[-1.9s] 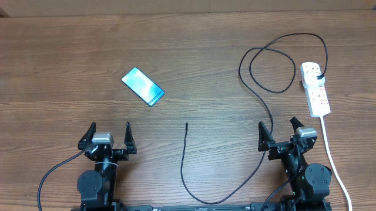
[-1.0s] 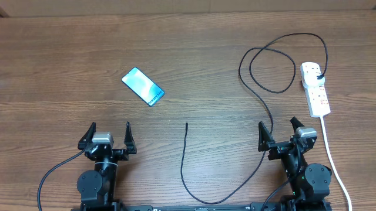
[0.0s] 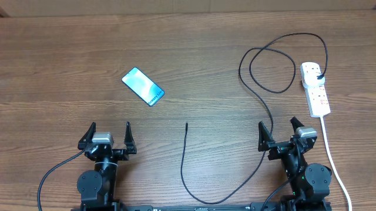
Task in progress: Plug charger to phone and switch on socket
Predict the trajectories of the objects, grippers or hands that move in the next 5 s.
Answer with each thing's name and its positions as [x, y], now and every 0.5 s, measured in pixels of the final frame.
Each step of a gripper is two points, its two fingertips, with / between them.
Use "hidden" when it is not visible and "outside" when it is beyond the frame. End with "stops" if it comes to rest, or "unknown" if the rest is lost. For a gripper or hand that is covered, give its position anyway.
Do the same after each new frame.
robot's left gripper: [96, 124]/[128, 123] [96, 124]/[128, 123] [96, 124]/[128, 123] [96, 124]/[128, 123] [96, 124]/[128, 123] [96, 124]/[128, 123] [96, 124]/[128, 124] [78, 113]/[114, 109] [77, 80]/[111, 73] [102, 95]/[128, 85] [105, 76]/[133, 62]

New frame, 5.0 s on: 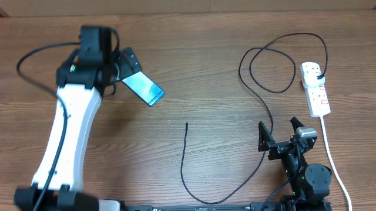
robot's left gripper: [105, 76]/[133, 62] [125, 73]/[153, 61] [125, 77]/[149, 58] [130, 84]/[151, 67] [132, 92]/[152, 76] [133, 94]/[153, 79] [133, 93]/[153, 78] [133, 95]/[152, 79] [130, 94]/[149, 78] [130, 92]/[149, 76] [133, 96]/[151, 79]

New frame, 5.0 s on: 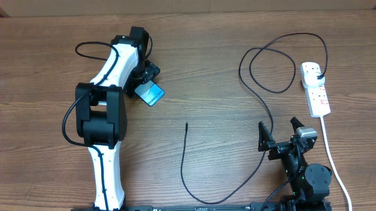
robot's left gripper: [133, 96]/[151, 79] [134, 94]/[152, 77] [134, 93]/[152, 76] [135, 88]/[152, 71] [135, 89]/[155, 74] [134, 91]/[154, 77] [134, 91]/[154, 77] [134, 91]/[154, 76] [136, 89]/[152, 77] [134, 89]/[154, 75] [133, 91]/[154, 77]

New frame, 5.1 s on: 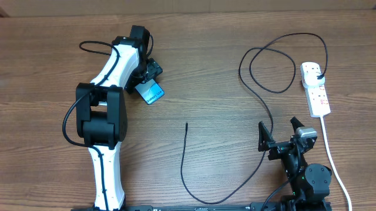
blue-screen smartphone: [145, 84] [145, 84] [145, 84] [144, 85] [143, 86] [143, 86] [143, 86] [143, 86] [144, 88] [146, 77] [163, 63]
robot's left gripper: [133, 91]/[154, 77] [133, 92]/[153, 78] [133, 92]/[154, 78] [134, 91]/[153, 79] [135, 91]/[152, 79] [136, 90]/[151, 80] [136, 90]/[151, 80] [136, 90]/[151, 80] [136, 92]/[151, 82] [136, 80]/[152, 69] [159, 67]/[173, 53]

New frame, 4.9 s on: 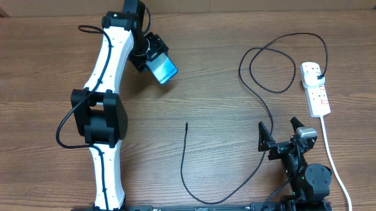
blue-screen smartphone: [159, 64] [182, 61] [191, 56] [193, 53] [193, 52] [193, 52] [193, 52] [193, 52] [193, 52] [192, 53] [192, 55]
robot's left gripper: [153, 68]/[167, 54] [179, 66]/[189, 48] [189, 63]/[195, 41] [192, 61]/[196, 37] [192, 60]/[196, 37] [192, 60]/[196, 37] [192, 60]/[196, 37] [192, 60]/[196, 37] [192, 60]/[196, 37] [190, 62]/[195, 39] [188, 64]/[194, 42]

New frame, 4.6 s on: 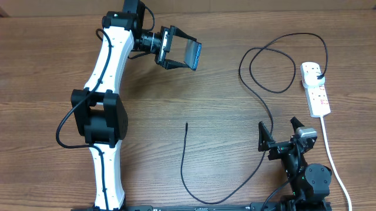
blue-screen smartphone: [192, 54] [192, 55] [192, 57] [193, 58] [194, 59] [194, 59] [193, 59] [184, 61] [184, 67] [184, 71] [191, 76]
robot's left gripper: [189, 63]/[195, 40] [187, 64]/[194, 42] [188, 65]/[194, 43] [190, 66]/[197, 45] [191, 67]/[198, 45] [190, 67]/[197, 45] [190, 67]/[197, 45] [181, 70]/[190, 51] [177, 77]/[187, 59] [180, 79]/[189, 61] [184, 83]/[193, 65]
robot's right gripper: [262, 123]/[291, 119] [262, 123]/[291, 119] [262, 123]/[292, 119] [267, 119]/[298, 117] [272, 116]/[305, 112] [271, 115]/[304, 112] [248, 100]/[275, 94] [228, 95]/[244, 89] [229, 84]/[242, 84] [219, 86]/[229, 97] [217, 85]/[227, 96]

